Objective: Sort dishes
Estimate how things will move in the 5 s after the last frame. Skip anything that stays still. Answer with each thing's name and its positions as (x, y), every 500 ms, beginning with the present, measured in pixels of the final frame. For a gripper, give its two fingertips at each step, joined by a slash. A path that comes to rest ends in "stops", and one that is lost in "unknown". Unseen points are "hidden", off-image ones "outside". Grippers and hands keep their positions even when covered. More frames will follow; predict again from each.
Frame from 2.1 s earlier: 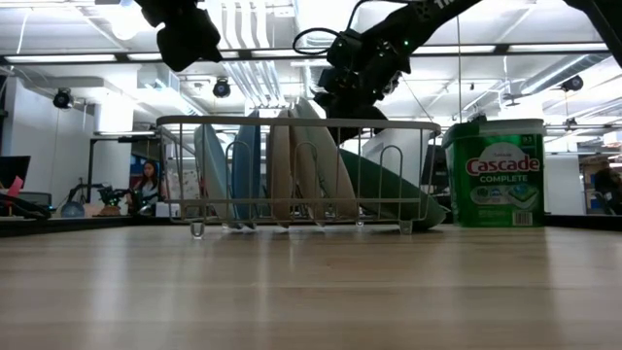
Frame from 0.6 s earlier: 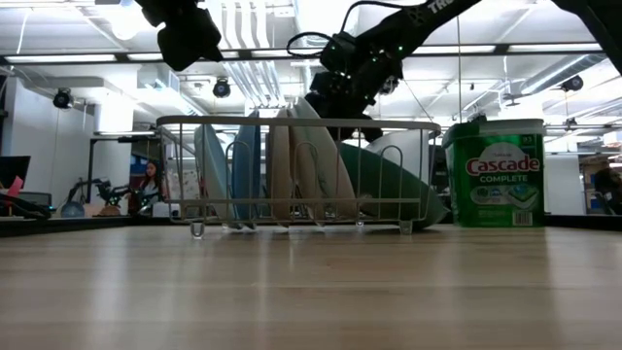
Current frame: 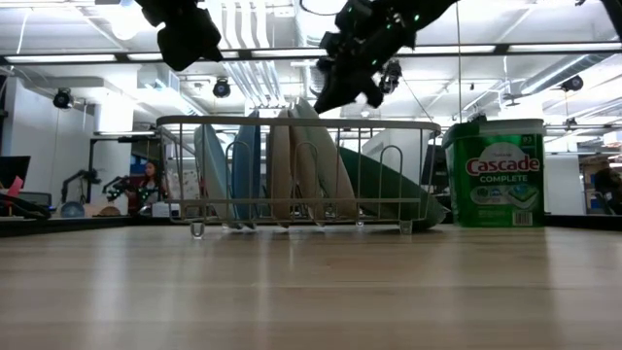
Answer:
dark green plate: (387, 185) (387, 185) (387, 185) (387, 183) (385, 183) (385, 183) (385, 183) (385, 183) (385, 184) (377, 183) (362, 167)
robot's left gripper: (215, 48)/(220, 58) (214, 51)/(218, 61) (211, 54)/(216, 64) (211, 54)/(216, 64) (212, 51)/(218, 61) (212, 52)/(217, 61) (190, 61)/(194, 69) (164, 72)/(170, 78) (160, 76)/(165, 82) stops
robot's right gripper: (312, 111)/(312, 111) (322, 143)/(318, 141) (313, 162)/(304, 155) (307, 161)/(305, 160) (311, 147)/(311, 147) (326, 125)/(326, 125) (347, 111)/(346, 114) (340, 127)/(344, 136) (338, 161)/(344, 166) (338, 155)/(338, 155) (335, 128)/(335, 128)

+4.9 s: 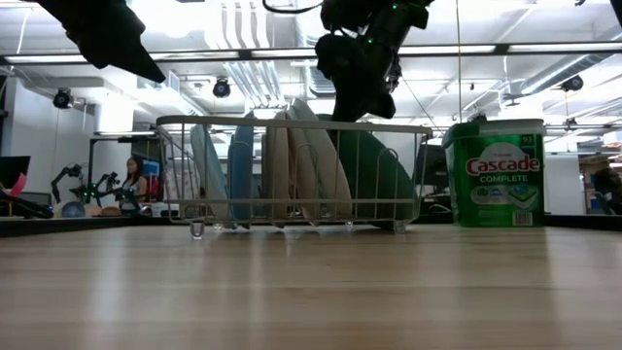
dark green plate: (363, 171) (361, 151) (359, 145) (358, 147) (358, 149) (363, 153) (372, 154) stops
white plate: (320, 160) (320, 160) (323, 161) (323, 161) (323, 161) (323, 161) (323, 161) (329, 161) stops
wire dish rack: (294, 174) (294, 174) (299, 174) (299, 174) (299, 174) (299, 174) (299, 174) (306, 174) stops
light blue plate: (211, 176) (211, 176) (217, 176) (217, 176) (217, 176) (217, 176) (217, 176) (222, 176) stops
blue plate: (242, 170) (242, 170) (249, 170) (249, 170) (249, 170) (249, 170) (249, 170) (254, 170) stops
beige plate: (276, 168) (276, 168) (281, 169) (281, 169) (281, 169) (281, 169) (281, 169) (287, 169) stops
beige plate: (302, 165) (302, 165) (307, 166) (307, 166) (307, 166) (307, 166) (307, 166) (313, 166) stops
robot's left gripper: (159, 74)/(164, 79) (156, 66)/(160, 70) (153, 64)/(158, 68) (153, 66)/(158, 70) (153, 68)/(158, 71) (158, 62)/(163, 66) (162, 57)/(166, 61) (162, 57)/(166, 61) (163, 54)/(169, 57) (193, 23)/(201, 28) (212, 23)/(218, 34)
robot's right gripper: (335, 131)/(335, 131) (340, 96)/(341, 96) (340, 84)/(340, 84) (315, 98)/(315, 98) (355, 96)/(355, 96) (365, 118)/(369, 121) (377, 129)/(388, 136) (387, 127)/(402, 142) (404, 87)/(414, 108) (381, 53)/(382, 61) (345, 94)/(345, 94)

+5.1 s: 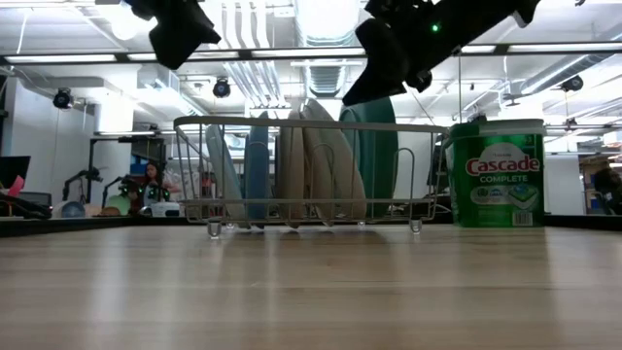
dark green plate: (368, 151) (367, 151) (352, 152) (347, 152) (347, 152) (350, 151) (351, 151) (356, 150) (365, 150) (377, 152) (384, 153)
white plate: (333, 160) (333, 160) (333, 160) (333, 160) (333, 160) (333, 160) (335, 160) (340, 160) (347, 159) (356, 160) (362, 161)
robot's left gripper: (214, 27)/(219, 38) (224, 74)/(221, 80) (230, 95)/(228, 100) (225, 106)/(222, 111) (199, 112)/(197, 116) (188, 116)/(187, 121) (202, 122)/(201, 127) (200, 125)/(199, 130) stops
robot's right gripper: (345, 100)/(345, 100) (331, 51)/(331, 51) outside/(342, 3) (309, 22)/(314, 34) (301, 74)/(301, 76) (297, 97)/(297, 97) (304, 103)/(304, 103) (318, 102)/(318, 102) (334, 105)/(334, 105) (356, 111)/(356, 111) (356, 112)/(356, 112)

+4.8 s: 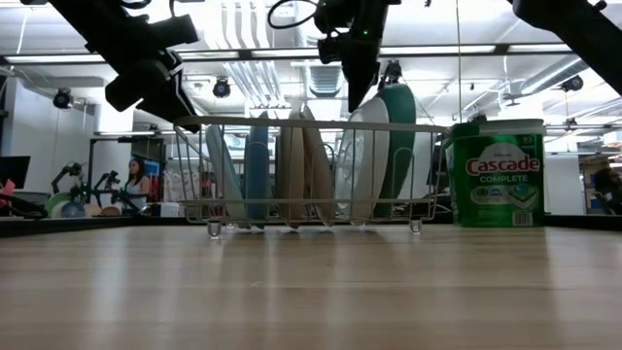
robot's left gripper: (198, 127)/(197, 132) (198, 127)/(197, 132) (199, 124)/(197, 129) (207, 110)/(206, 113) (231, 82)/(229, 82) (259, 94)/(257, 97) (240, 103)/(237, 107) (236, 107)/(233, 112) (232, 117)/(229, 121) (232, 118)/(230, 123) (230, 122)/(228, 127)
robot's right gripper: (353, 111)/(353, 111) (363, 115)/(363, 115) (359, 105)/(359, 105) (366, 67)/(366, 67) (394, 82)/(394, 82) (398, 88)/(398, 88) (384, 73)/(387, 76) (368, 92)/(383, 99) (375, 92)/(395, 99) (368, 100)/(388, 107) (372, 94)/(393, 100)

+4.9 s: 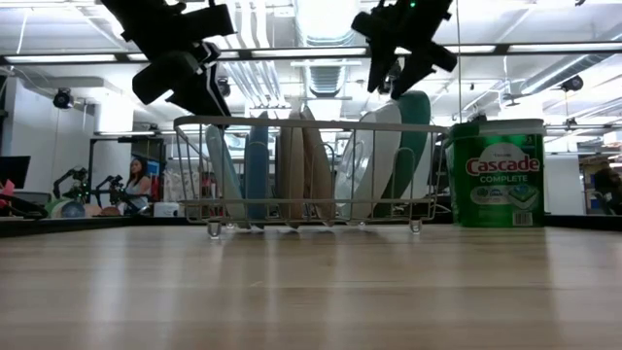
white plate: (368, 163) (370, 164) (364, 161) (346, 160) (333, 160) (333, 160) (333, 160) (333, 160) (335, 158) (338, 153) (341, 150)
robot's right gripper: (371, 90)/(392, 96) (374, 109)/(396, 112) (357, 100)/(377, 106) (341, 98)/(361, 107) (342, 98)/(362, 107) (325, 99)/(344, 110) (315, 107)/(332, 116) (317, 114)/(325, 119) (323, 110)/(323, 110) (325, 94)/(326, 94) (329, 87)/(329, 87)

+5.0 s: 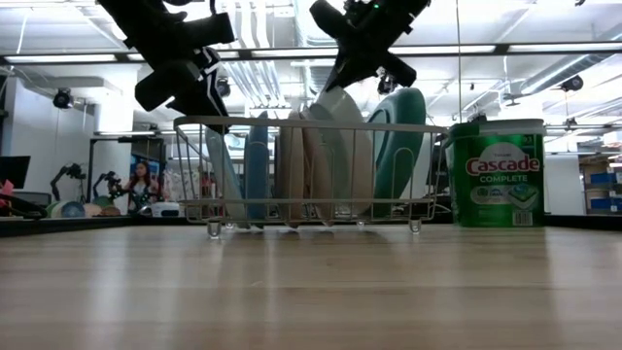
dark green plate: (390, 154) (391, 155) (382, 156) stops
white plate: (341, 150) (350, 134) (356, 144) (351, 150) (336, 158) (328, 161) stops
robot's left gripper: (230, 125)/(228, 131) (231, 125)/(229, 130) (233, 122)/(231, 128) (233, 122)/(231, 128) (233, 122)/(231, 128) (233, 123)/(231, 128) (236, 103)/(234, 105) (210, 101)/(207, 101) (209, 118)/(208, 118) (198, 128)/(197, 129) (193, 124)/(192, 126)
robot's right gripper: (329, 87)/(329, 87) (351, 60)/(351, 60) (345, 78)/(345, 78) (340, 83)/(341, 84) (336, 78)/(345, 88) (333, 60)/(342, 70) (388, 51)/(391, 53) (432, 86)/(432, 86) (456, 138)/(456, 138) (429, 140)/(429, 140) (429, 106)/(429, 106)

